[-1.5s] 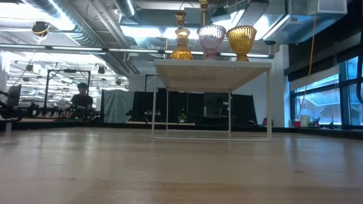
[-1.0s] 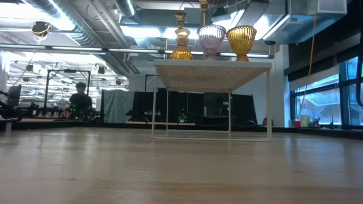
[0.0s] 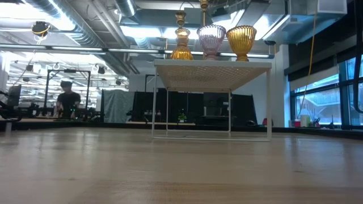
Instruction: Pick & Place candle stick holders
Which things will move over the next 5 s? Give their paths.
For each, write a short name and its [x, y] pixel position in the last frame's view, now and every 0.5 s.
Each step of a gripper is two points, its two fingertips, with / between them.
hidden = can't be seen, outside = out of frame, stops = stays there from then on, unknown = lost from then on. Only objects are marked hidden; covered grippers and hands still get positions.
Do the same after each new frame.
robot's left gripper: outside outside outside outside outside outside outside outside [115, 3]/outside [111, 18]/outside [107, 20]/outside
robot's right gripper: outside outside outside outside outside outside outside outside outside outside [230, 0]/[231, 1]

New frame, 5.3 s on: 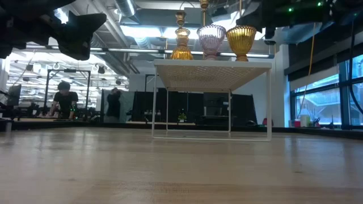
tall thin gold candlestick holder: [240, 14] [239, 22] [240, 29] [241, 32] [234, 34] [228, 35] stops
robot's left gripper: [105, 17]/outside [111, 21]/outside [118, 8]/outside [121, 10]/outside outside outside outside stops
robot's right gripper: [236, 23]/[236, 23] [231, 38]/[231, 38] [238, 43]/[238, 44] [236, 47]/[236, 47] [231, 49]/[231, 49] [224, 53]/[224, 53] [224, 54]/[224, 54] [224, 57]/[224, 57] [227, 55]/[227, 55] stops

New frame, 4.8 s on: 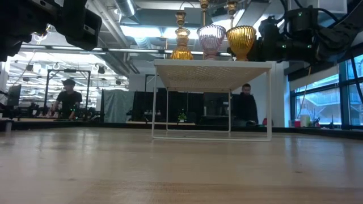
tall thin gold candlestick holder: [232, 33] [229, 39] stops
robot's right gripper: [227, 50]/[227, 51] [224, 56]/[224, 56] [224, 59]/[224, 59] [224, 59]/[224, 60] [224, 59]/[224, 61] [225, 58]/[225, 63] [229, 53]/[229, 58] [240, 54]/[241, 59] [259, 30]/[253, 38] [273, 11]/[263, 22] [278, 4]/[266, 17]

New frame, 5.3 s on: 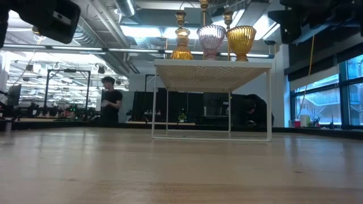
robot's right gripper: [280, 1]/[268, 14] [286, 7]/[273, 20] [294, 11]/[280, 24] [298, 20]/[284, 32] [298, 26]/[284, 38] [300, 28]/[285, 40] [299, 22]/[285, 33] [299, 35]/[287, 44] [291, 45]/[281, 53] stops

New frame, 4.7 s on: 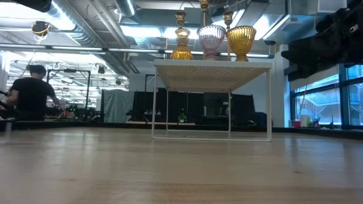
robot's left gripper: outside outside outside outside [68, 10]/outside [66, 29]/[36, 13] [78, 35]/[56, 21] [84, 38]/[64, 26] stops

